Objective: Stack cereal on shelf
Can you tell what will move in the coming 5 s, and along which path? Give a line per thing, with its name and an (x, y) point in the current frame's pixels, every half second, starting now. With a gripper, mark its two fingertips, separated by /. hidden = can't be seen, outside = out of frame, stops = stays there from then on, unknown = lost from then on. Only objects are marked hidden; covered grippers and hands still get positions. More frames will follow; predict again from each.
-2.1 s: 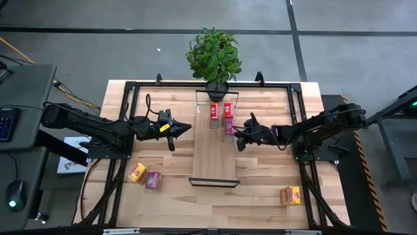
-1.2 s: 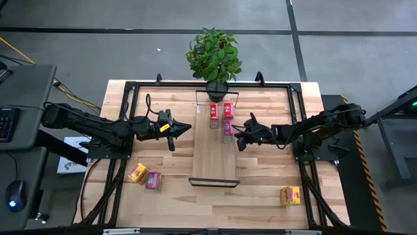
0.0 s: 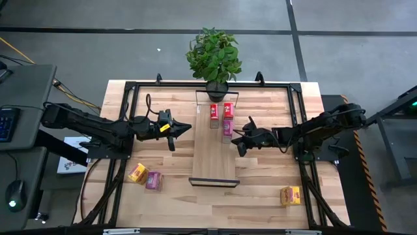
purple cereal box: (154, 181) (154, 181) (154, 181) (154, 181) (154, 181) (154, 181) (154, 181) (155, 181) (158, 182) (160, 182) (171, 172)
robot's left gripper: (191, 126)/(191, 126) (190, 133)/(189, 134) (190, 127)/(190, 139) (187, 130)/(189, 143) (154, 158)/(165, 165) (143, 172)/(156, 177) (145, 173)/(157, 178) (147, 176)/(160, 181) (152, 177)/(164, 182) (155, 178)/(162, 181) (159, 161)/(164, 164)
robot's right gripper: (232, 141)/(232, 141) (236, 135)/(236, 135) (237, 134)/(237, 134) (238, 129)/(238, 129) stops

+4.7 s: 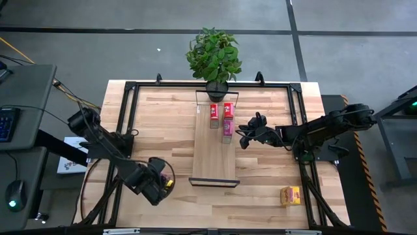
purple cereal box: (161, 182) (178, 166) (194, 150) (208, 137) stops
robot's left gripper: (157, 176)/(162, 179) (160, 142)/(165, 145) (191, 133)/(194, 136) (202, 132)/(204, 137) (202, 132)/(203, 137) (203, 132)/(205, 138) (204, 131)/(207, 139) (198, 123)/(200, 132) (190, 122)/(190, 122) (198, 130)/(198, 130) (199, 140)/(199, 140)

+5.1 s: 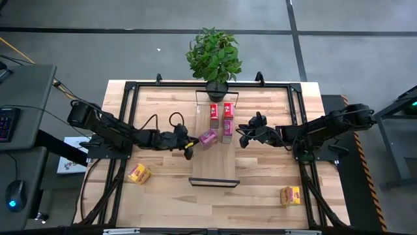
robot's left gripper: (199, 140)/(199, 140) (202, 141)/(202, 141) (199, 141)/(199, 141) (201, 147)/(201, 148) (209, 153)/(209, 153) (205, 152)/(205, 152) (206, 144)/(206, 144) (208, 140)/(208, 140) (201, 145)/(201, 145) (211, 157)/(211, 157) (214, 153)/(214, 153)

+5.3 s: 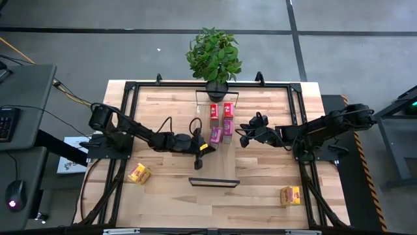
robot's left gripper: (215, 150)/(215, 150) (215, 152)/(215, 152) (205, 144)/(205, 144) (208, 146)/(208, 146) (210, 147)/(210, 147) (210, 150)/(210, 150) (216, 154)/(216, 154) (224, 155)/(224, 155) (223, 149)/(223, 149) (224, 147)/(224, 147) (223, 143)/(223, 143)

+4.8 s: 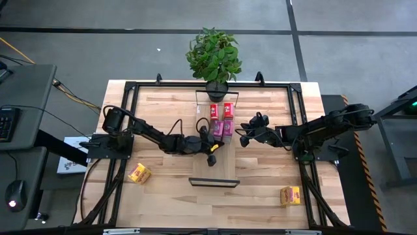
yellow cereal box: (139, 174) (139, 174) (139, 174) (139, 174) (139, 174) (139, 174) (139, 174) (140, 174) (141, 174) (161, 151) (199, 151)
robot's left gripper: (223, 144)/(223, 144) (223, 149)/(223, 149) (199, 155)/(199, 156) (165, 144)/(169, 152) (142, 150)/(150, 156) (136, 163)/(145, 169) (135, 167)/(145, 173) (137, 170)/(146, 176) (139, 171)/(144, 174) (156, 149)/(159, 152) (195, 147)/(196, 153)

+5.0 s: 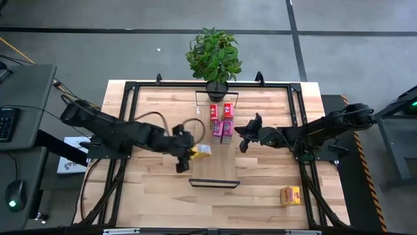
yellow cereal box: (199, 151) (210, 158) (213, 156) (214, 155) (215, 155) (216, 155) (209, 155) (202, 154) (195, 153) stops
robot's left gripper: (195, 147)/(196, 153) (209, 156)/(209, 162) (210, 153)/(210, 159) (211, 153)/(211, 160) (214, 150)/(214, 161) (218, 148)/(218, 160) (221, 147)/(220, 158) (199, 135)/(200, 146) (183, 136)/(184, 145) (180, 133)/(182, 142) (179, 133)/(181, 148)

